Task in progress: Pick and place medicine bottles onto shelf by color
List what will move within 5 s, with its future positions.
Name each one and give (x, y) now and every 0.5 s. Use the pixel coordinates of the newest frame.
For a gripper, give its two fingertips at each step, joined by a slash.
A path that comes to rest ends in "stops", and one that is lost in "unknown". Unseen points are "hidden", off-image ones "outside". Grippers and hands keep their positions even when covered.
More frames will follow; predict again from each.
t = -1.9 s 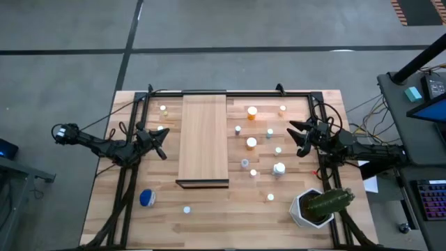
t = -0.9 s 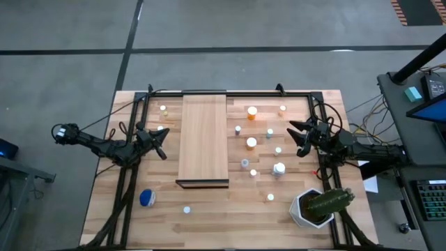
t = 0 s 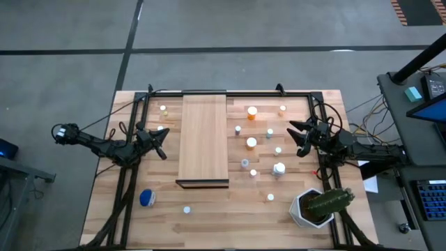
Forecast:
robot's left gripper: (170, 130)/(170, 130) (170, 130)/(170, 130) (170, 130)/(170, 130) (154, 114)/(154, 114) (147, 106)/(147, 106) (152, 93)/(152, 93) (165, 101)/(165, 101) (161, 127)/(161, 127) (160, 123)/(160, 123) (158, 125)/(162, 125) (155, 125)/(164, 127)
robot's right gripper: (283, 131)/(285, 124) (284, 129)/(286, 124) (285, 127)/(285, 124) (297, 117)/(295, 114) (307, 106)/(305, 102) (291, 104)/(292, 100) stops

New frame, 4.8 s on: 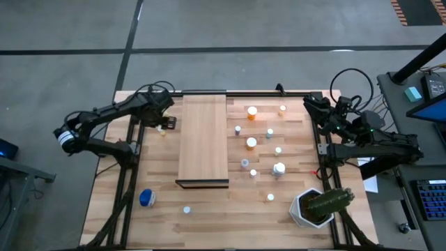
small yellow bottle: (161, 130) (161, 130) (161, 130) (161, 130) (157, 113) hidden hidden hidden hidden hidden hidden
robot's left gripper: (155, 125)/(164, 127) (155, 127)/(164, 129) (158, 127)/(163, 128) (157, 127)/(161, 127) (153, 110)/(158, 111) (179, 95)/(182, 97) (182, 92)/(185, 96) (188, 95)/(191, 98) stops

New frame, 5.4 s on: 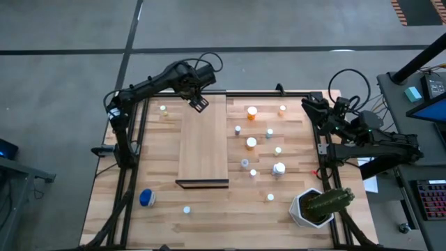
robot's left gripper: (186, 94)/(192, 100) (185, 89)/(192, 96) (203, 86)/(206, 96) (197, 86)/(200, 96) (188, 85)/(190, 96) (180, 85)/(182, 95) (181, 85)/(183, 95) (181, 85)/(184, 95) (182, 85)/(184, 95) (187, 86)/(189, 97) (179, 82)/(181, 93)
robot's right gripper: (288, 107)/(289, 103) (271, 113)/(273, 110) (263, 120)/(269, 117) (257, 136)/(265, 134) (253, 147)/(267, 143) (246, 142)/(259, 139) (244, 143)/(257, 140) (247, 144)/(255, 142) (249, 134)/(257, 132) (228, 119)/(235, 115) (217, 122)/(224, 117)

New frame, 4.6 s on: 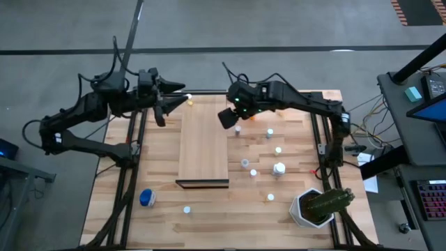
robot's left gripper: (185, 86)/(188, 96) (178, 82)/(180, 93) (177, 82)/(179, 93) (177, 82)/(179, 92) (177, 83)/(179, 93) (183, 93)/(184, 101) (158, 97)/(166, 98) (155, 102)/(161, 103) (157, 108)/(163, 108) (157, 107)/(166, 107) (160, 108)/(168, 108)
robot's right gripper: (225, 119)/(233, 114) (217, 122)/(224, 117) (216, 124)/(223, 118) (214, 125)/(224, 117) (228, 119)/(235, 111) (240, 116)/(240, 115) stops

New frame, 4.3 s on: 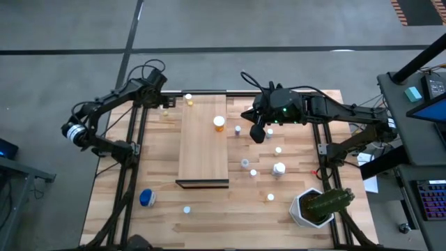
robot's left gripper: (158, 105)/(166, 105) (159, 106)/(168, 106) (160, 107)/(167, 108) (158, 104)/(163, 105) (152, 94)/(157, 94) (173, 112)/(176, 114) (190, 120)/(194, 124) (185, 120)/(188, 124) stops

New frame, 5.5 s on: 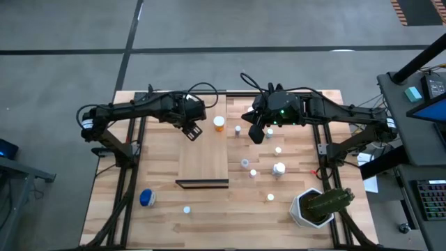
robot's left gripper: (182, 119)/(188, 125) (178, 112)/(185, 118) (180, 95)/(187, 100) (173, 89)/(181, 95) (174, 89)/(181, 95) (172, 87)/(180, 93) stops
robot's right gripper: (241, 117)/(242, 117) (249, 113)/(249, 113) (251, 103)/(253, 103) (247, 107)/(258, 105) (247, 110)/(258, 108) (249, 112)/(256, 110) (242, 92)/(249, 89) (221, 96)/(227, 92) (218, 100)/(224, 95) (216, 100)/(223, 94) (213, 99)/(223, 90)

